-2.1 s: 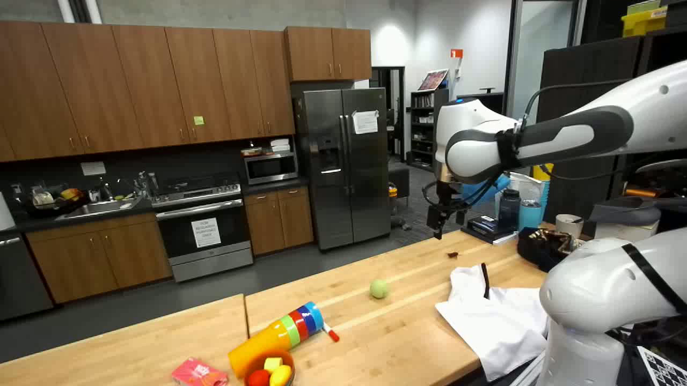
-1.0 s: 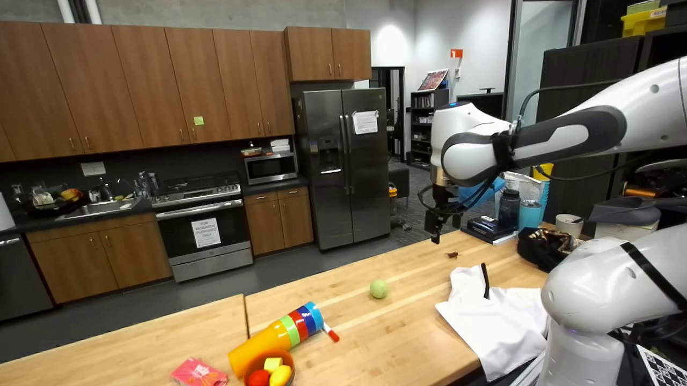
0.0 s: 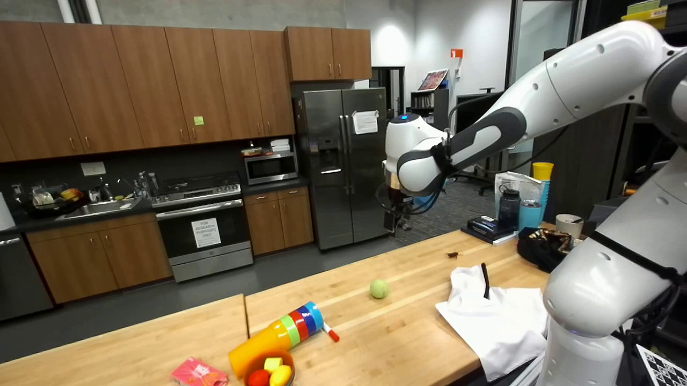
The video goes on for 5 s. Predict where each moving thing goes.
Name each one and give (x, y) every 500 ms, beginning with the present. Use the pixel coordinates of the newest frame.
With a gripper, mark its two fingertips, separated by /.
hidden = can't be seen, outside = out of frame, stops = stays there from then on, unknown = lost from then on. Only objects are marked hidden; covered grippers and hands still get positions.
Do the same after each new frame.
gripper: (406, 220)/(393, 236) (399, 232)/(389, 247) (391, 250)/(384, 265) (382, 261)/(376, 278) (358, 268)/(354, 287) (348, 288)/(337, 306) (342, 295)/(329, 311) (343, 303)/(329, 319) (346, 311)/(333, 328) (345, 311)/(334, 330) (341, 318)/(327, 337)

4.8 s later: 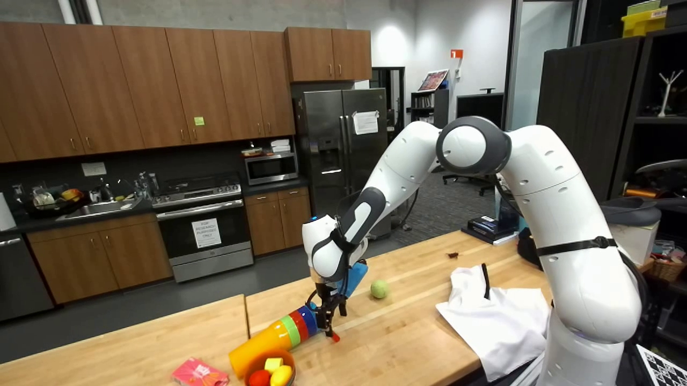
white marker with red cap: (328, 330) (328, 330) (328, 330) (328, 330) (323, 335) (317, 340) (319, 340) (343, 322) (372, 302) (407, 281) (437, 261)
stack of colorful cups: (276, 339) (276, 339) (276, 339) (274, 337) (271, 337) (239, 356) stops
pink snack packet: (200, 374) (200, 374) (200, 374) (200, 374) (200, 374) (178, 378) stops
gripper: (343, 316)/(331, 335) (340, 318)/(325, 338) (343, 324)/(327, 344) (337, 325)/(320, 345) (329, 332)/(319, 345) (322, 340)/(319, 345) (323, 340)/(320, 344) (342, 324)/(340, 329) (379, 302)/(378, 307) (418, 287)/(415, 291) (440, 257)/(436, 260)

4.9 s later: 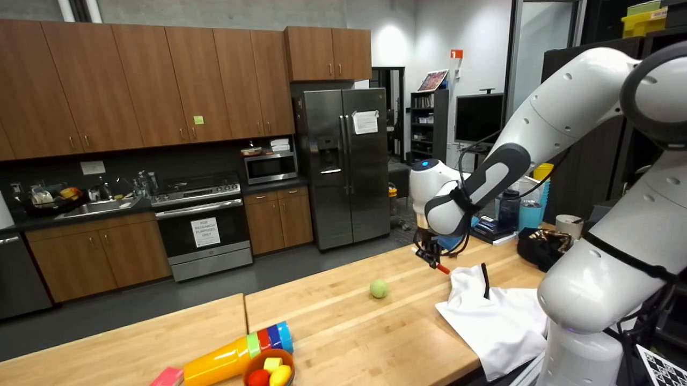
white marker with red cap: (432, 262) (454, 258) (476, 255) (485, 265) (484, 276) (482, 284) (485, 290) (491, 296) stops
gripper: (437, 264)/(433, 268) (451, 250)/(447, 252) (482, 256)/(477, 258) (495, 270)/(491, 272) (487, 278)/(484, 280) (485, 284)/(481, 286) (490, 294)/(484, 298) (489, 290)/(480, 297) (474, 272)/(464, 287) (458, 262)/(449, 278) (440, 256)/(432, 272)

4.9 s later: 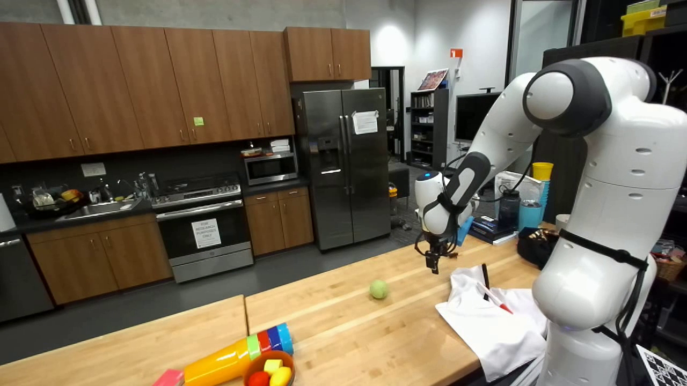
gripper: (444, 257)/(436, 273) (434, 257)/(426, 272) (432, 261)/(426, 274) (428, 266)/(426, 269) (419, 265)/(418, 265) (410, 265)/(410, 266) (404, 269)/(404, 269) (404, 276)/(404, 276) (400, 277)/(399, 277) (395, 278)/(394, 278) (391, 277)/(391, 277)

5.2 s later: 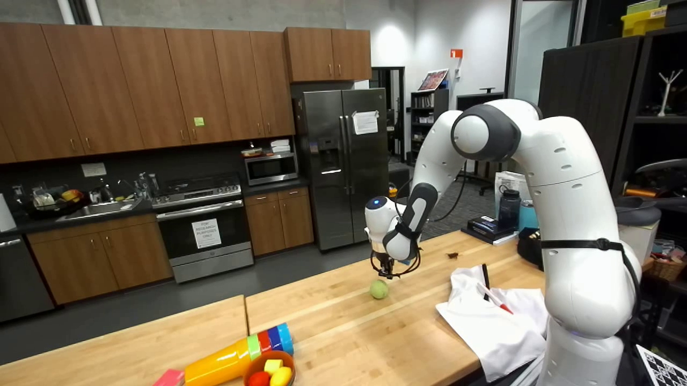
green tennis ball: (379, 288) (379, 288) (379, 289) (376, 291) (374, 293) (372, 297) (369, 300) stops
gripper: (390, 277)/(390, 278) (387, 278)/(387, 278) (382, 281)/(382, 281) (378, 285)/(378, 285) (377, 283)/(377, 283) (368, 285)/(368, 285) (373, 278)/(372, 278) (391, 277)/(390, 277) (413, 286)/(413, 286) stops

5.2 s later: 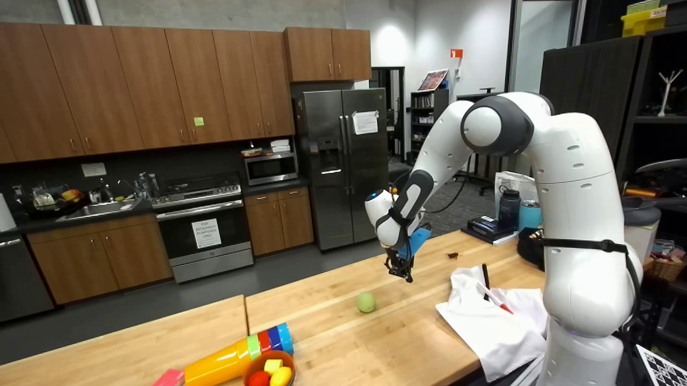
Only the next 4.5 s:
green tennis ball: (366, 302) (366, 302) (366, 302) (347, 318) (321, 339) (305, 357) stops
gripper: (410, 281)/(410, 281) (403, 282)/(403, 282) (388, 283)/(388, 284) (360, 304)/(360, 304) (357, 289)/(357, 289) (381, 290)/(381, 290) (372, 310)/(372, 311) (371, 306)/(371, 306) (360, 301)/(360, 301) (352, 280)/(352, 280)

